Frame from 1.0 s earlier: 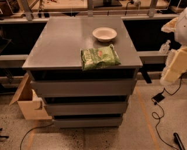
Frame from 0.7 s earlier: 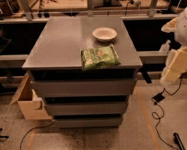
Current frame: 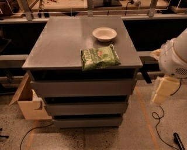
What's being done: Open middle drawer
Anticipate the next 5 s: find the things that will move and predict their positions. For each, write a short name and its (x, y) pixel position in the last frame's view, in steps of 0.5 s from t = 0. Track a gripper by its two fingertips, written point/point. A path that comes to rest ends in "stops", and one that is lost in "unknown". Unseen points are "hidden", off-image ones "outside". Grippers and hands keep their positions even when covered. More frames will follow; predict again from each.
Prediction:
robot gripper: (151, 54)/(153, 103) (141, 71)/(143, 116) (138, 75)/(138, 117) (138, 78)/(136, 118) (134, 82)/(131, 120) (129, 87)/(126, 124) (124, 92)/(120, 128) (123, 94)/(119, 129) (119, 98)/(115, 132) (116, 101)/(112, 133) (112, 100)/(109, 131)

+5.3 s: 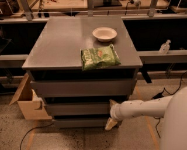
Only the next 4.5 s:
gray middle drawer: (86, 108) (86, 108) (86, 108) (86, 110) (86, 115) (86, 119) (86, 122) stops
robot gripper: (110, 100)/(106, 129) (108, 99)/(105, 127) (107, 98)/(103, 124) (106, 102)/(103, 121) (106, 115)/(105, 121) (108, 126)/(108, 132) (110, 132)/(110, 138) (111, 134)/(110, 140) (111, 135)/(110, 141) (114, 126)/(114, 148)

